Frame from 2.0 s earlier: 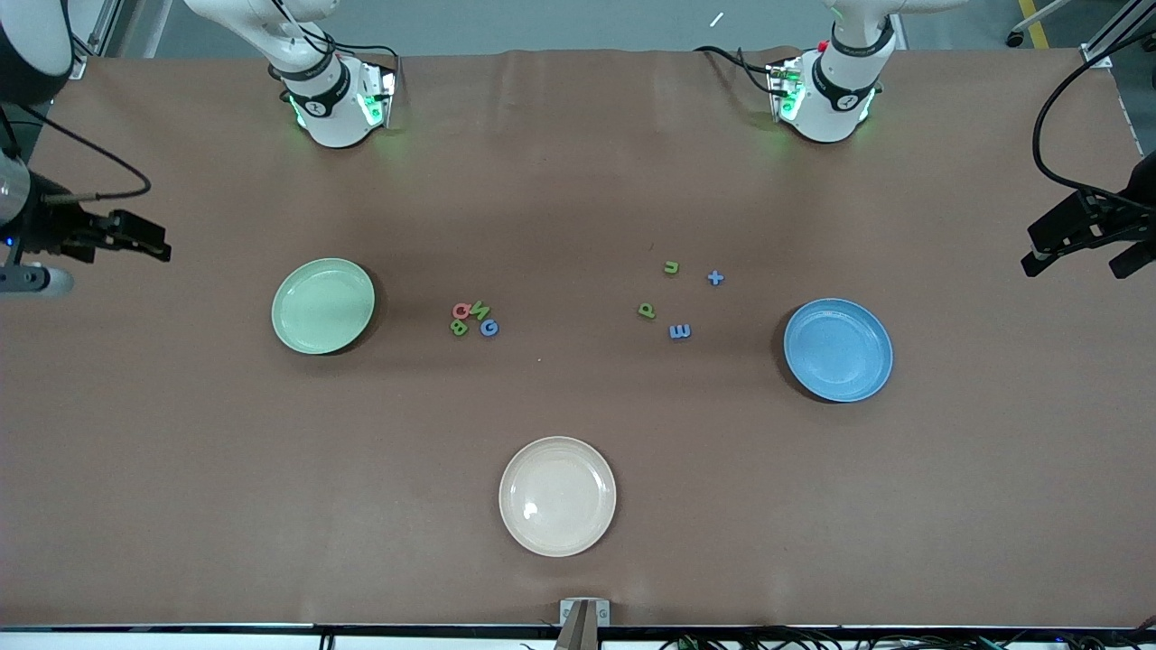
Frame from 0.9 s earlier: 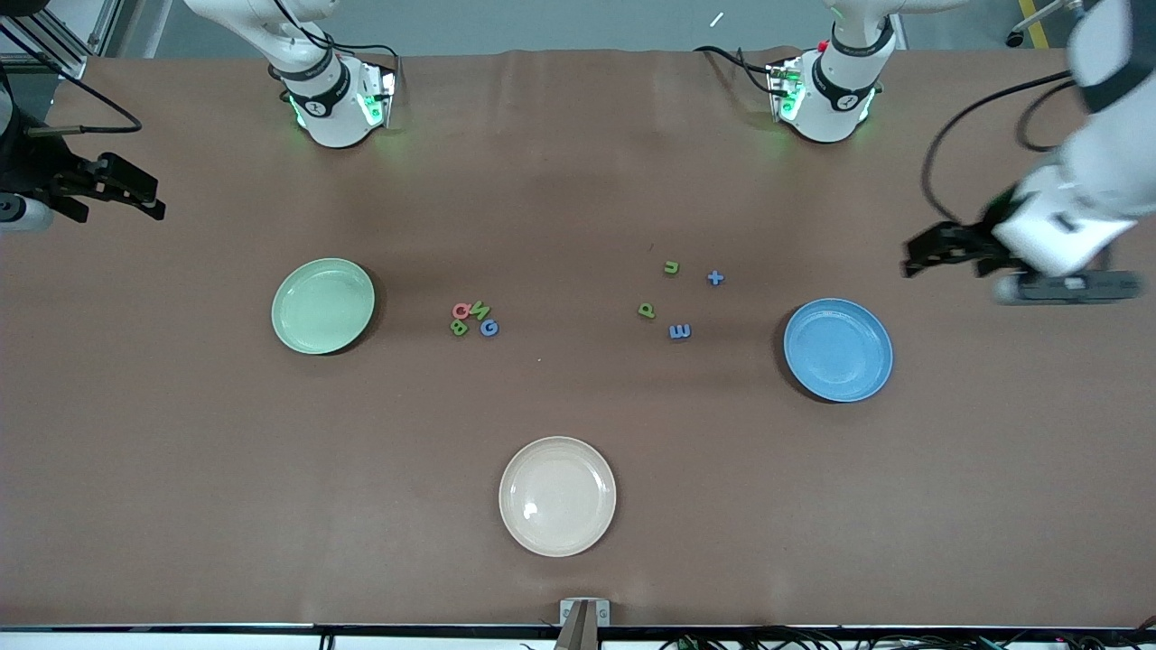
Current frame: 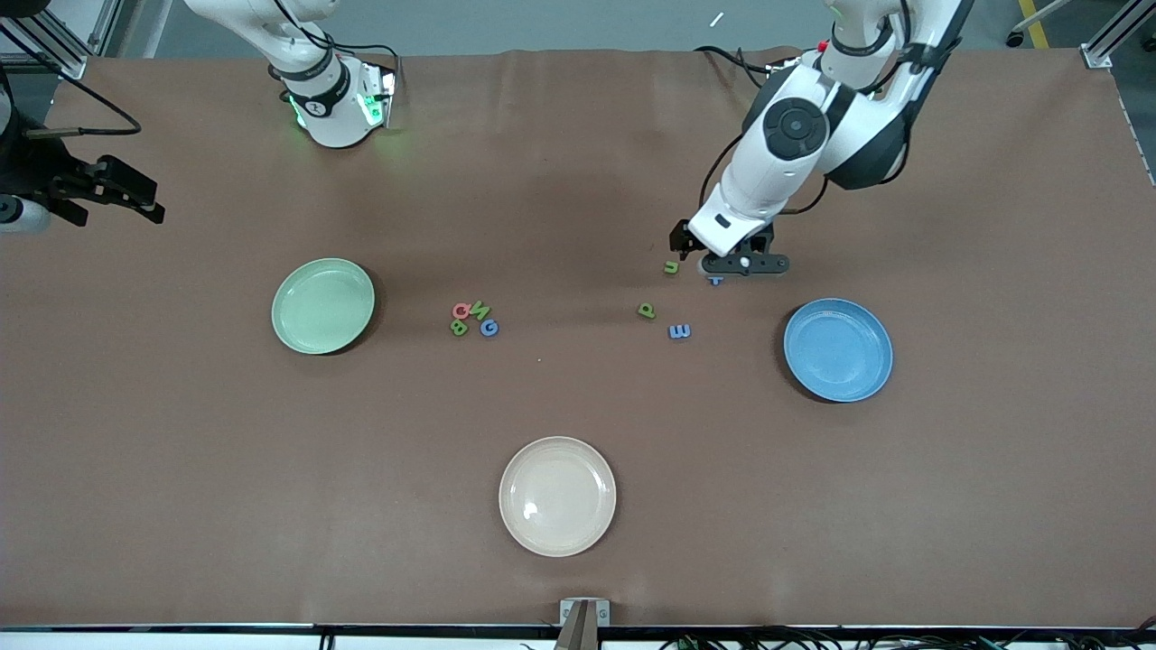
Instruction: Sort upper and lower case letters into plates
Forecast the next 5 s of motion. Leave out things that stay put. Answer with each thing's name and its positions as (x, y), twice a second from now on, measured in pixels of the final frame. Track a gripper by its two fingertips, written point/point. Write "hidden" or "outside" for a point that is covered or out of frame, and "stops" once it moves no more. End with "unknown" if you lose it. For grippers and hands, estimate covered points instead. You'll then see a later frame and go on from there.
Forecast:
robot's left gripper: (682, 257)/(733, 257) (685, 271)/(732, 272) (683, 282)/(727, 284) (692, 285)/(732, 288) (696, 280)/(726, 282) (700, 279)/(720, 280) (702, 279)/(717, 281) (738, 298)/(755, 298) (798, 323)/(816, 324) (838, 338)/(856, 340) (840, 341)/(857, 344)
robot's right gripper: (90, 220)/(161, 217) (91, 217)/(162, 214) (79, 215)/(152, 212) (81, 219)/(151, 217) (92, 238)/(160, 236) (125, 306)/(182, 310) (201, 325)/(248, 328) (229, 321)/(270, 321) (248, 318)/(283, 316) (272, 314)/(293, 312) (271, 314)/(296, 311)

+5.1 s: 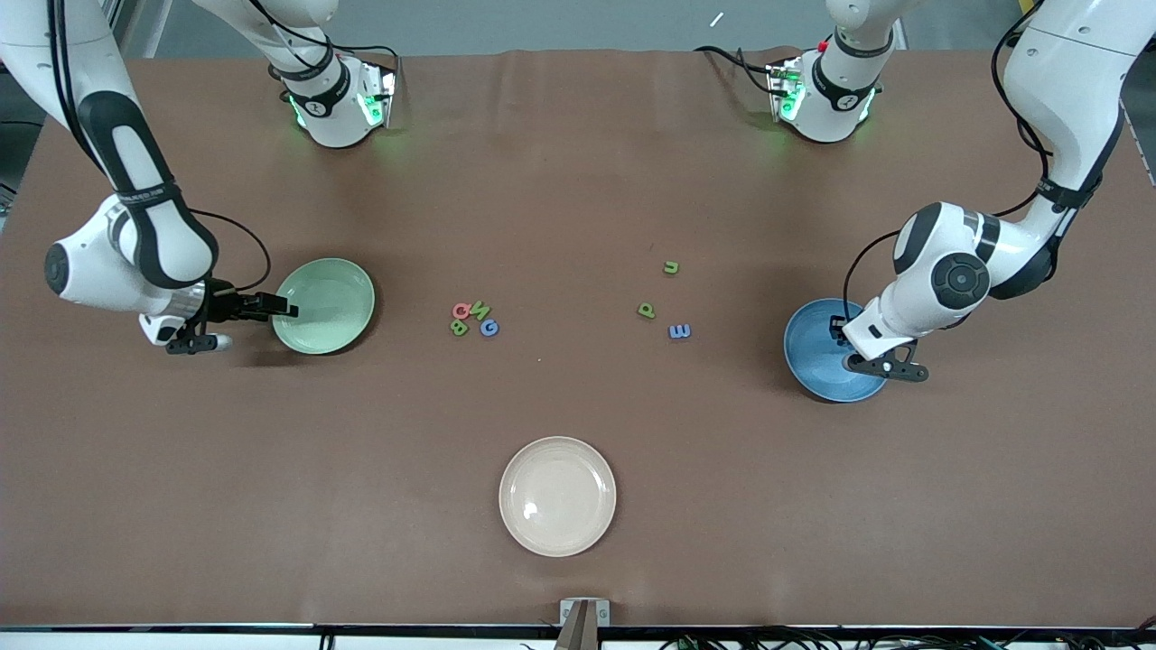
robot's left gripper: (841, 341)/(857, 344) (848, 342)/(865, 345) (844, 341)/(867, 346) (794, 331)/(844, 338) (712, 320)/(762, 320) (649, 316)/(697, 310) (653, 330)/(698, 323) (654, 333)/(698, 327) (659, 330)/(690, 326) (663, 332)/(683, 330) (670, 338)/(689, 335)
robot's right gripper: (268, 316)/(296, 312) (297, 313)/(332, 315) (412, 293)/(448, 304) (461, 297)/(493, 308) (473, 305)/(503, 316) (478, 308)/(506, 317) (481, 310)/(508, 320) (493, 311)/(519, 322) (480, 328)/(510, 336) stops

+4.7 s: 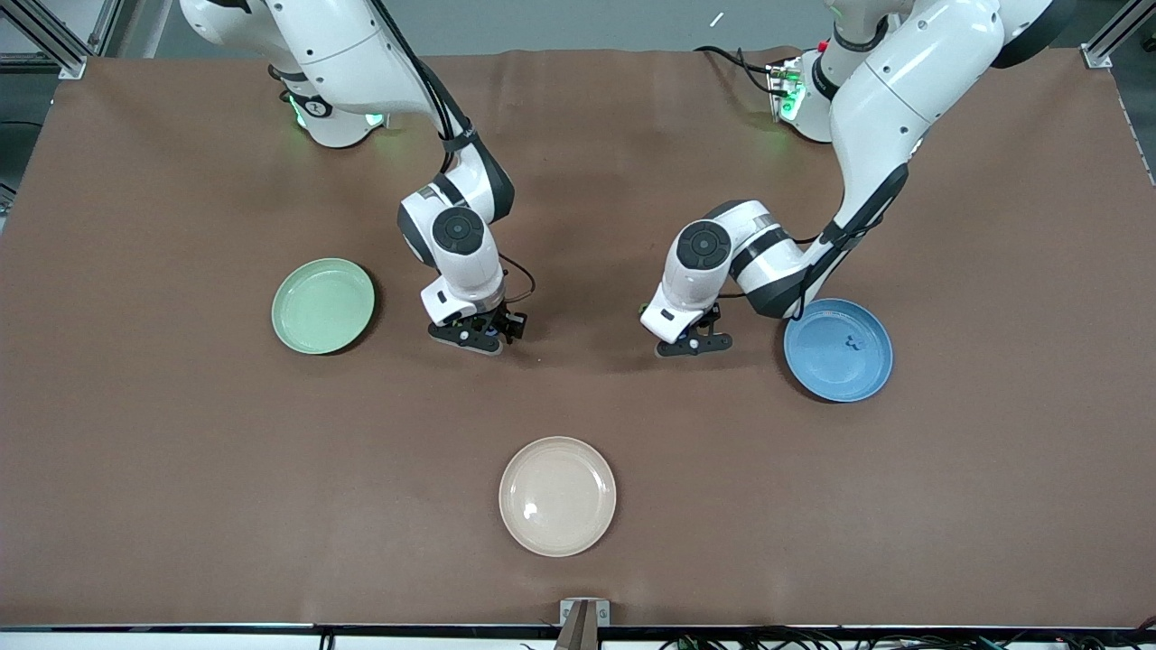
robot's left gripper: (664, 333)/(683, 330) (684, 347)/(703, 344) (752, 353)/(773, 352) (810, 358)/(831, 360) (838, 364)/(859, 366) (840, 367)/(861, 369) (839, 368)/(860, 371) (813, 357)/(860, 365) (744, 323)/(795, 329) (663, 289)/(711, 292) (644, 264)/(689, 269)
robot's right gripper: (480, 332)/(510, 339) (478, 328)/(508, 336) (484, 328)/(500, 333) (420, 328)/(438, 332) (368, 306)/(386, 308) (337, 302)/(353, 303) (335, 298)/(351, 300) (304, 298)/(338, 301) (333, 282)/(379, 293) (406, 300)/(449, 312) (427, 314)/(468, 327)

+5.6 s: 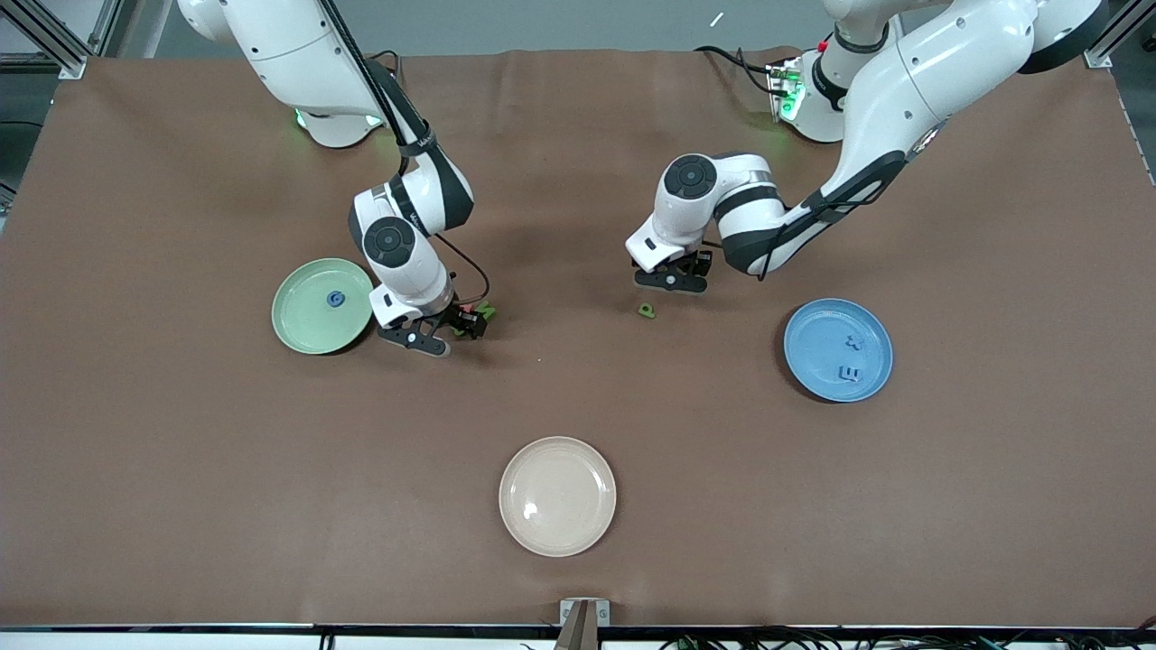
green letter B: (459, 327) (452, 327) (446, 327) (441, 327) hidden hidden hidden (311, 294) hidden (311, 294) (311, 294)
robot's left gripper: (647, 272)/(685, 277) (653, 268)/(682, 271) (657, 268)/(672, 270) (670, 276)/(683, 277) (720, 304)/(734, 304) (787, 324)/(802, 325) (821, 327)/(835, 329) (829, 327)/(843, 329) (821, 326)/(835, 328) (820, 326)/(834, 328) (805, 332)/(840, 337)
robot's right gripper: (437, 324)/(475, 335) (442, 323)/(476, 332) (455, 325)/(472, 329) (411, 322)/(429, 325) (323, 303)/(342, 303) (301, 299)/(319, 299) (303, 295)/(320, 295) (296, 295)/(326, 295) (295, 297)/(343, 300) (374, 300)/(419, 313) (421, 304)/(460, 321)

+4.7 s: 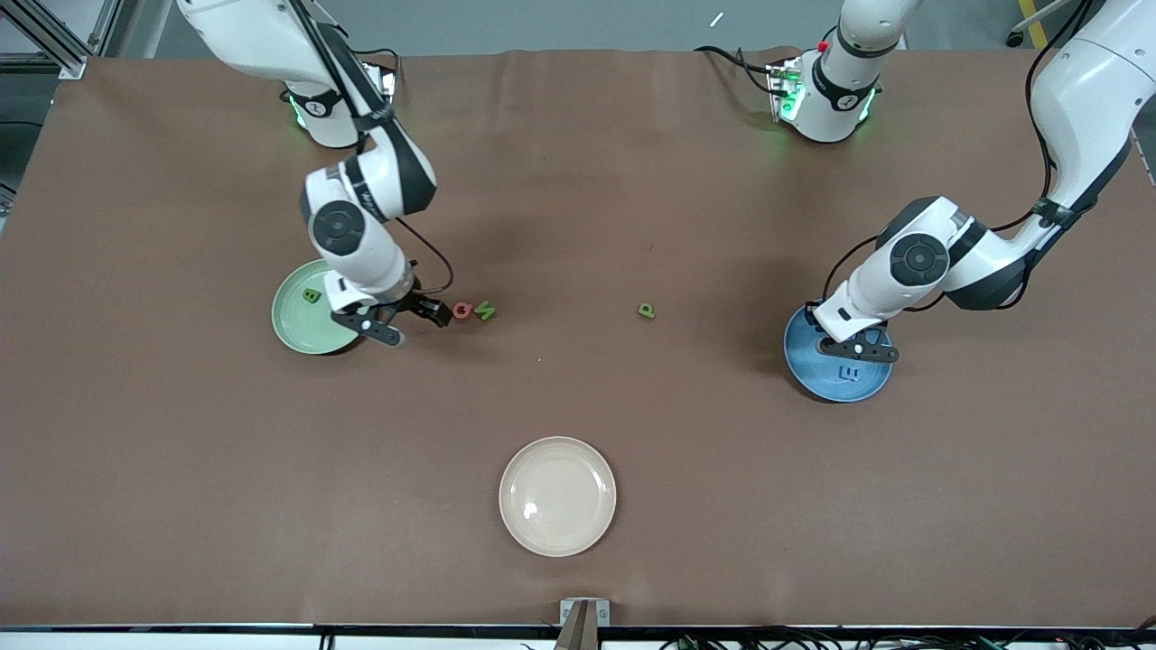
red letter Q: (461, 311) hidden hidden (461, 311) (459, 311) (457, 311) hidden (315, 316) (298, 327) (308, 329) (309, 329)
robot's left gripper: (819, 327)/(836, 330) (779, 331)/(827, 341) (674, 308)/(722, 326) (616, 298)/(660, 315) (620, 299)/(660, 314) (625, 300)/(657, 312) (629, 303)/(654, 312) (633, 305)/(650, 311) (637, 306)/(649, 311) (637, 306)/(649, 311) (656, 311)/(669, 315)
robot's right gripper: (400, 306)/(441, 322) (429, 302)/(468, 320) (432, 303)/(470, 321) (434, 301)/(471, 319) (441, 299)/(476, 315) (447, 302)/(463, 310) (374, 300)/(390, 306) (303, 310)/(320, 314) (292, 323)/(308, 325) (293, 323)/(316, 326) (297, 313)/(342, 323)

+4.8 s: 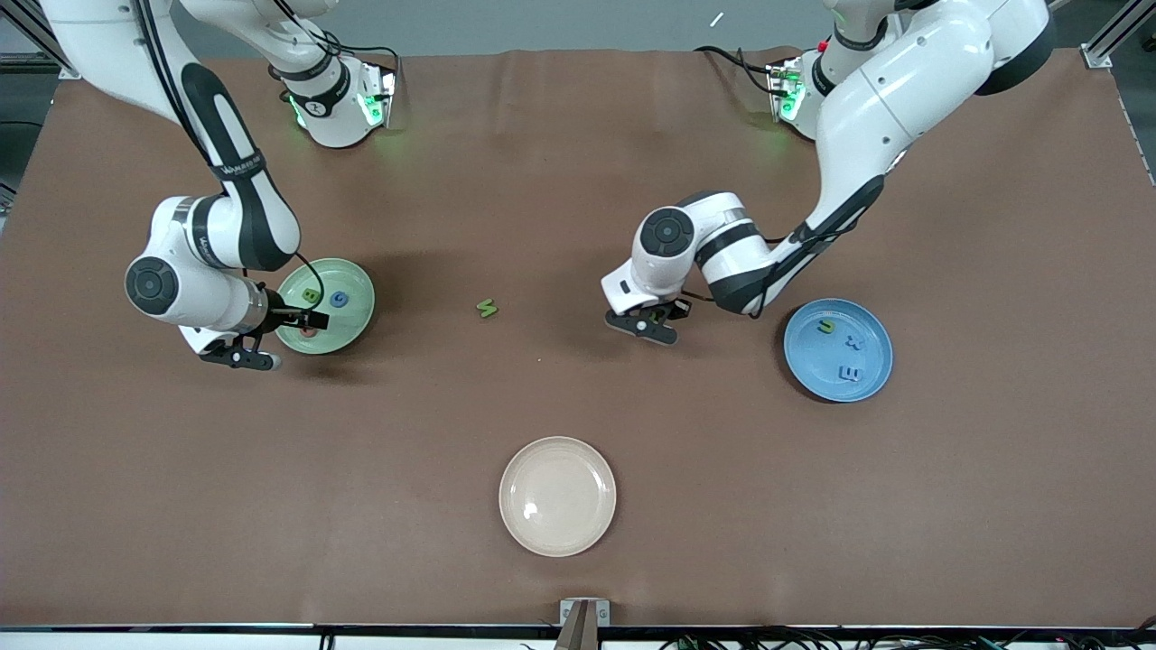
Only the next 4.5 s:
robot's left gripper: (643, 311)/(656, 316) (702, 307)/(716, 311) (800, 322)/(814, 327) (831, 344)/(845, 349) (830, 355)/(844, 359) (823, 358)/(836, 363) (820, 357)/(839, 364) (818, 354)/(865, 372) (825, 353)/(875, 370) (826, 345)/(875, 364)
robot's right gripper: (280, 317)/(323, 324) (375, 304)/(420, 319) (430, 294)/(466, 320) (454, 283)/(481, 315) (467, 287)/(492, 319) (478, 293)/(496, 316) (484, 302)/(493, 314) (443, 301)/(454, 312) (369, 303)/(383, 312) (336, 313)/(350, 319)

